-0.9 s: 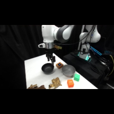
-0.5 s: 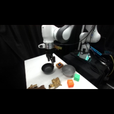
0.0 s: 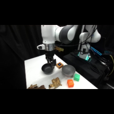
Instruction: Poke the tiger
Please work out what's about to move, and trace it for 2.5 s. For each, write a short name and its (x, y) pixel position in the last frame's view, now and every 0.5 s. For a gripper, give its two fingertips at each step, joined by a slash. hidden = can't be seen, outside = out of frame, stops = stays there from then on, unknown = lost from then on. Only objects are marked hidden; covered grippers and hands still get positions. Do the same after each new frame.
robot gripper: (49, 64)/(53, 69) (48, 70)/(51, 74) (52, 75)/(55, 79) (54, 79)/(57, 83) (55, 82)/(58, 87) (55, 83)/(58, 87)

